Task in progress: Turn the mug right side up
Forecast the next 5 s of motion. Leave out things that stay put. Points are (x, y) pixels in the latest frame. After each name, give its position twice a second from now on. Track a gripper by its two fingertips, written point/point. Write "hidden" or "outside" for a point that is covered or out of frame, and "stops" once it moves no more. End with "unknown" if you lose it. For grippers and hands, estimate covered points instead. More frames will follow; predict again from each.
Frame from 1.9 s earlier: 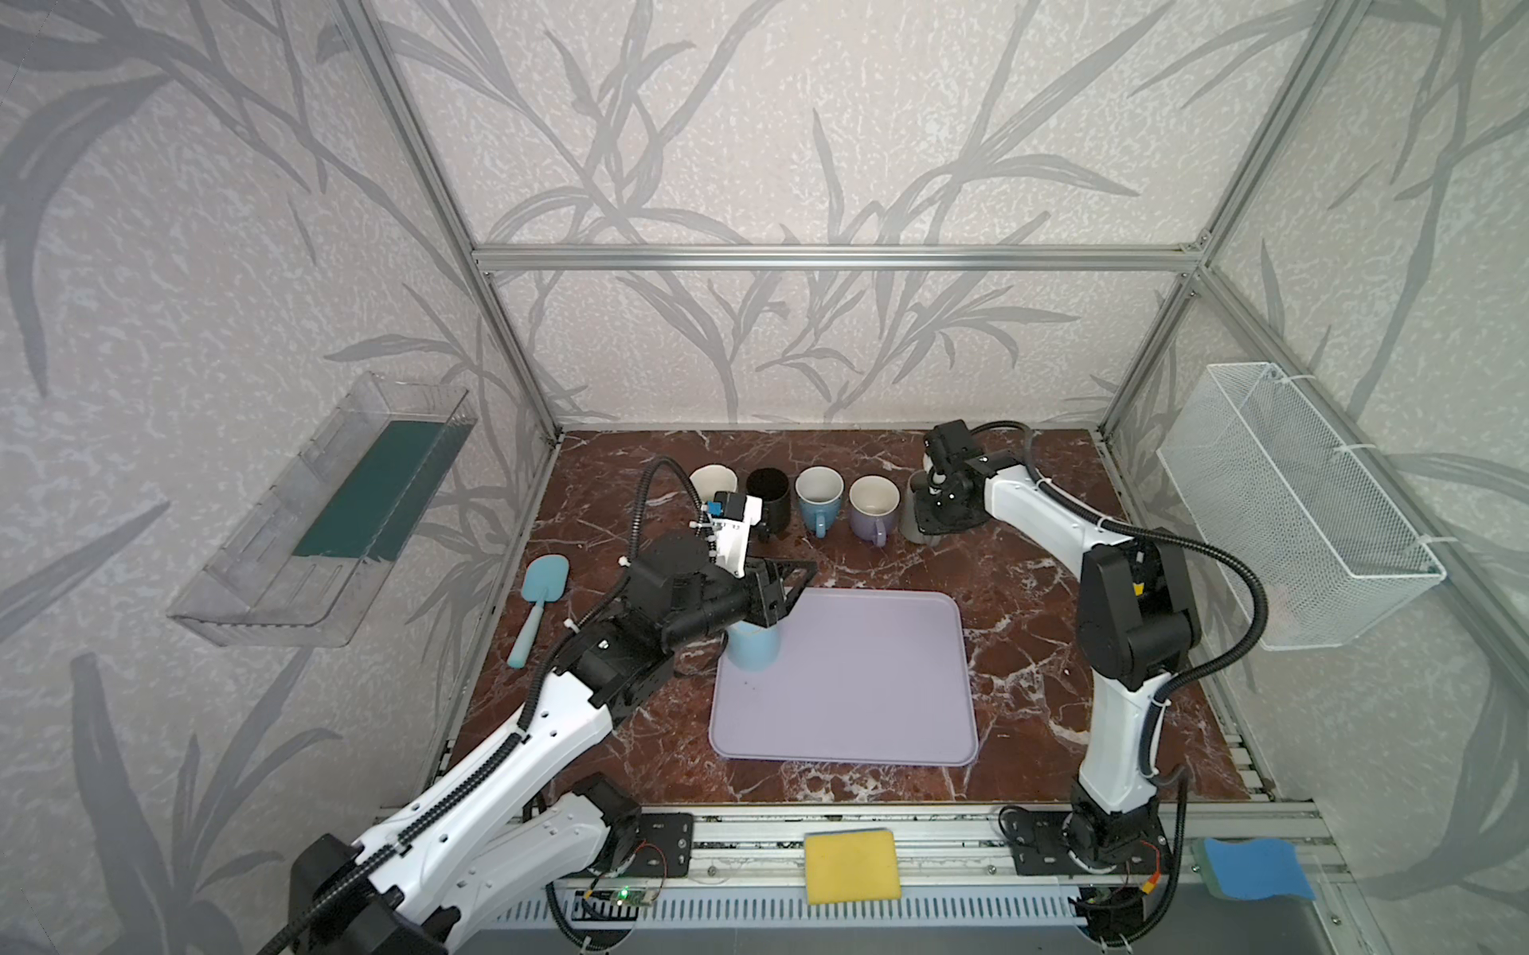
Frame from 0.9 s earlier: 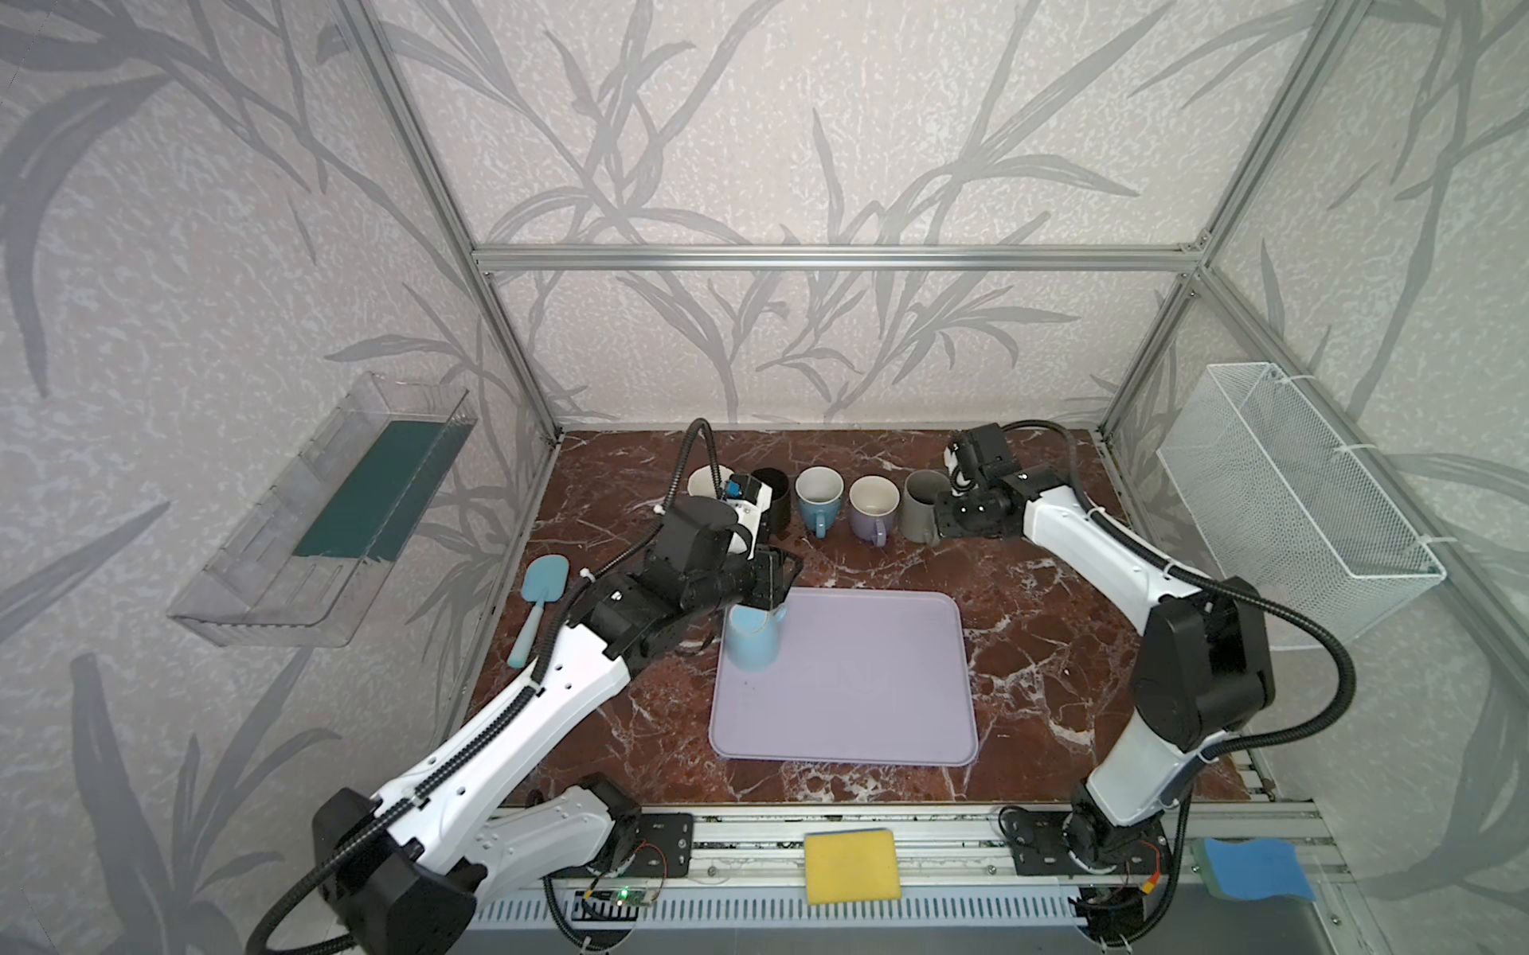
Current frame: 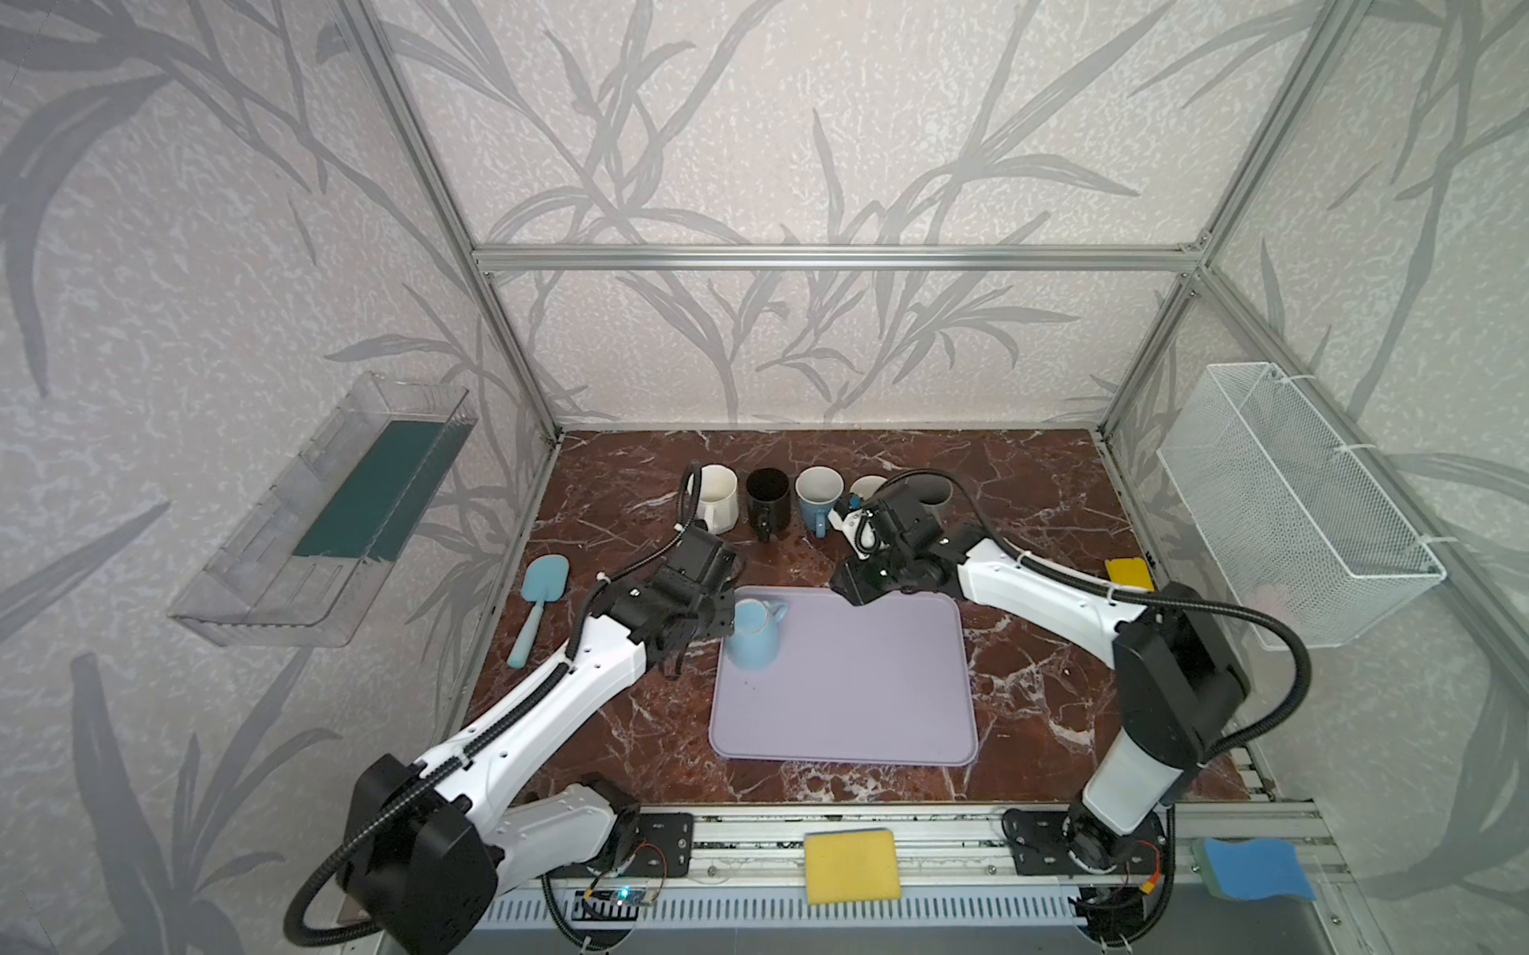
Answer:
light blue mug: (755, 635) (755, 635) (759, 637) (768, 641) (785, 644) (788, 645) (788, 645) (788, 645) (788, 643) (796, 635) (804, 606)
robot's left gripper: (692, 606)/(720, 606) (694, 645)/(718, 640) (706, 638)/(729, 632) (711, 630)/(735, 626) (739, 614)/(761, 611) (751, 603)/(772, 602) (736, 600)/(758, 598) stops
robot's right gripper: (830, 585)/(850, 576) (778, 576)/(794, 567) (760, 593)/(772, 582) (792, 619)/(801, 608) (816, 640)/(825, 629) (821, 659)/(836, 638) (812, 666)/(824, 646) (811, 664)/(820, 649) (813, 661)/(819, 651) (814, 655)/(818, 647) (834, 632)/(840, 625)

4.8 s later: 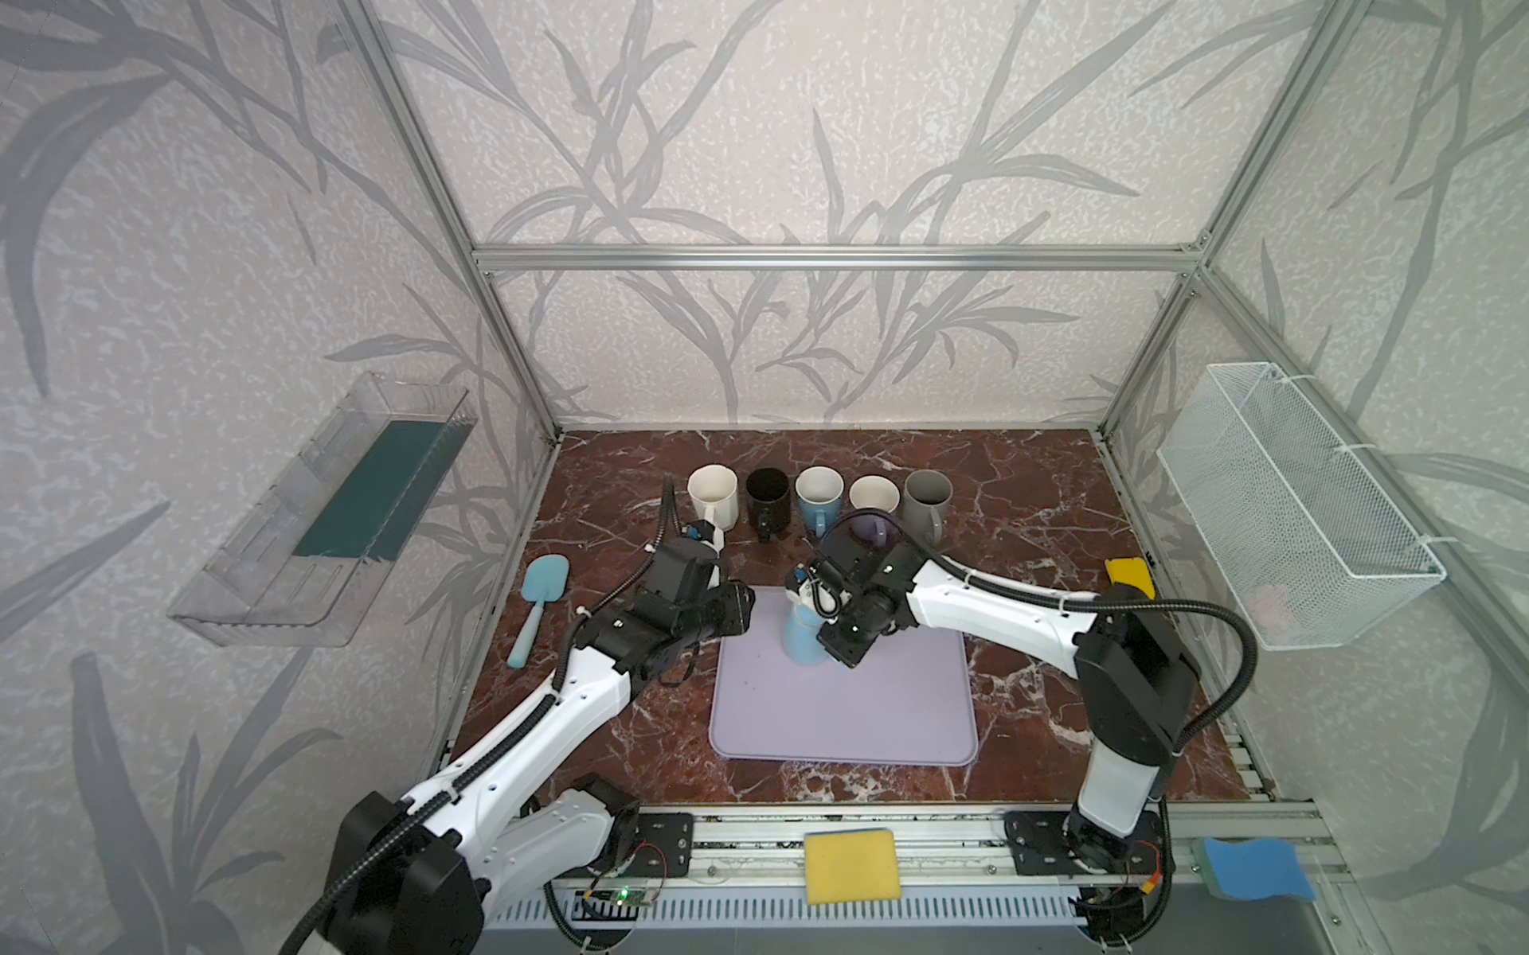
light blue mug: (807, 628) (805, 574) (826, 523) (829, 497) (820, 498) (814, 491) (809, 489) (806, 487) (807, 489) (799, 492) (791, 492)
robot's left gripper: (730, 598)/(753, 596) (745, 589)/(767, 588) (770, 575)/(790, 575) (793, 561)/(809, 564) (796, 541)/(809, 544) (799, 533)/(808, 537) (797, 532)/(802, 534) stops
robot's right gripper: (831, 649)/(836, 641) (820, 604)/(827, 598) (833, 556)/(840, 552) (832, 535)/(836, 532) (826, 537)/(829, 534) (819, 531)/(821, 528) (814, 530)/(815, 528) (811, 528)/(811, 525) stops

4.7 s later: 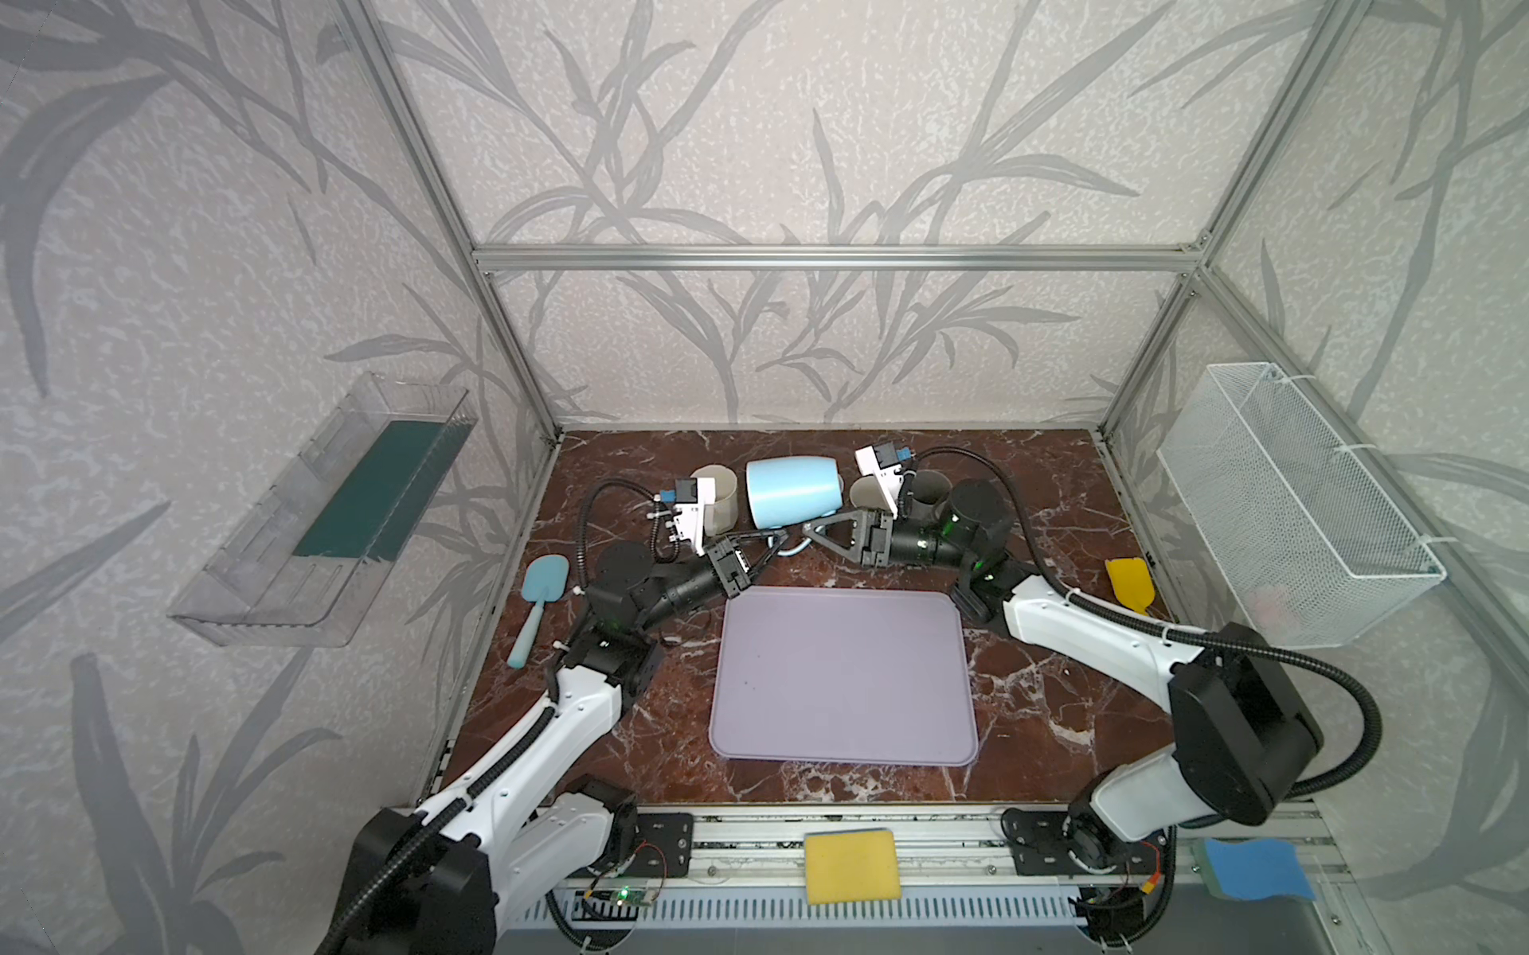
light blue mug: (793, 492) (790, 492) (788, 496) (780, 510) (748, 531) (701, 543) (666, 536) (652, 518) (655, 504) stops
robot's left gripper: (786, 535)/(788, 535) (787, 535)/(789, 535) (785, 539)/(788, 538) (771, 548)/(774, 547) (745, 564)/(749, 562) (694, 580)/(699, 578) (652, 562)/(658, 560) (646, 546)/(652, 545) (648, 515)/(654, 515) stops
robot's right gripper: (802, 527)/(802, 526) (799, 526)/(799, 525) (798, 529)/(800, 527) (802, 542)/(807, 541) (825, 539)/(833, 541) (882, 531)/(890, 530) (905, 537)/(914, 537) (918, 549)/(929, 549) (934, 560)/(946, 560) stops

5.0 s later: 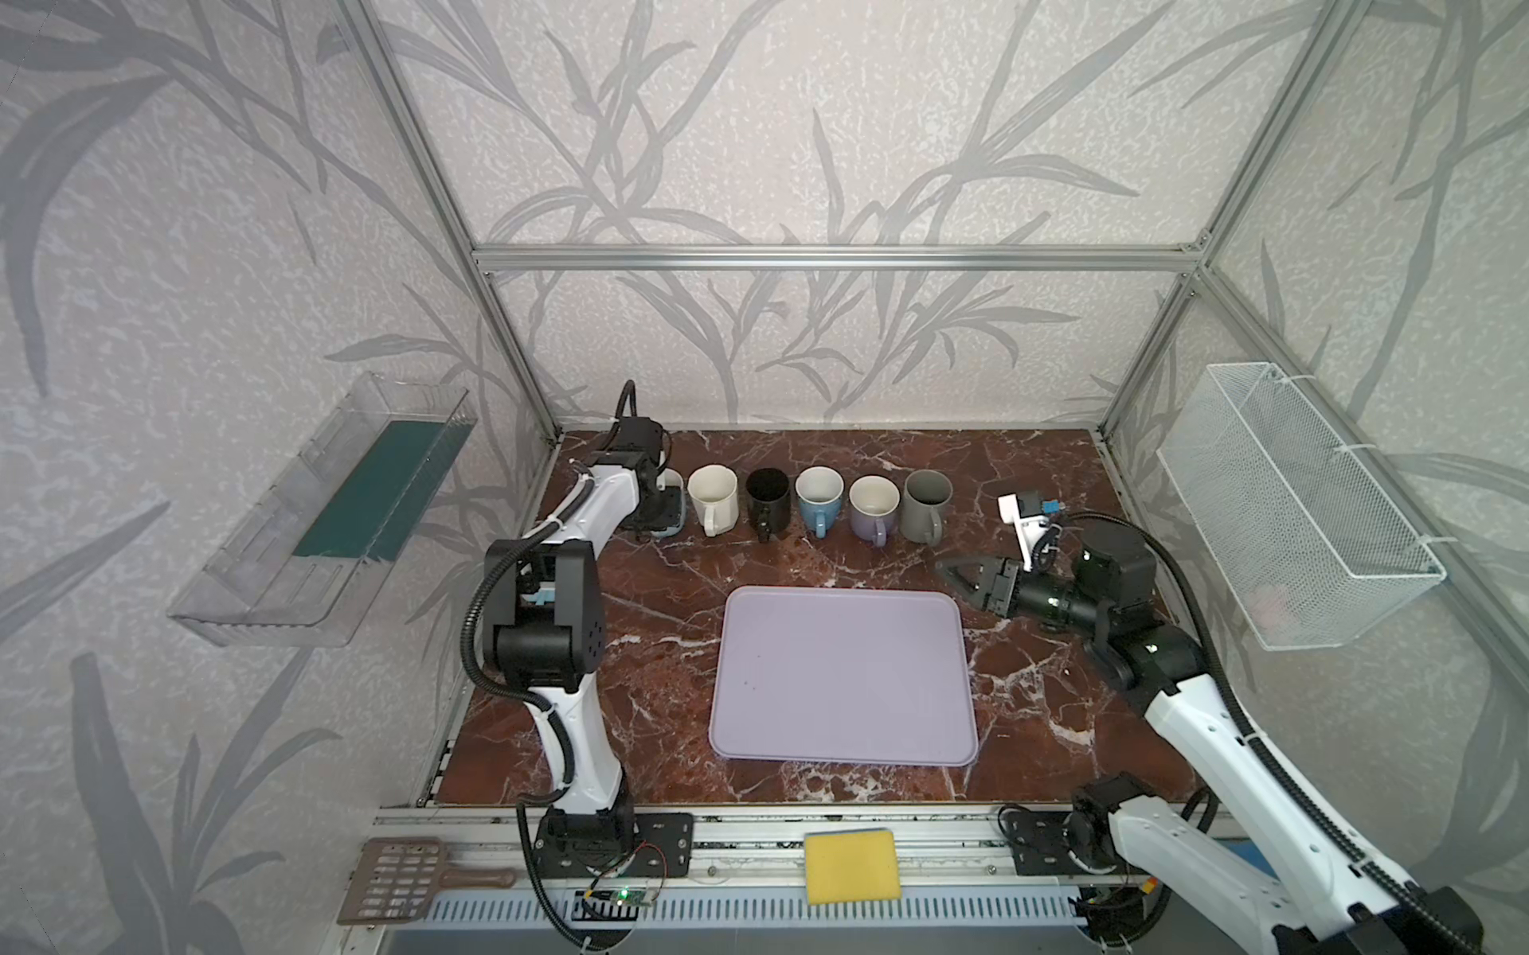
robot's left gripper: (654, 520)/(659, 520) (658, 512)/(663, 512) (657, 512)/(666, 513) (644, 508)/(674, 508) (625, 468)/(662, 467) (595, 462)/(658, 451) (585, 540)/(645, 524) (579, 578)/(638, 562) (588, 570)/(644, 555) stops
robot's right gripper: (936, 565)/(948, 566) (937, 567)/(948, 567) (937, 567)/(948, 568) (937, 570)/(950, 571) (936, 562)/(959, 559) (956, 547)/(1002, 546) (1008, 544)/(1065, 552) (1020, 562)/(1077, 575) (979, 574)/(1031, 567) (971, 562)/(1024, 551) (972, 564)/(1025, 553)

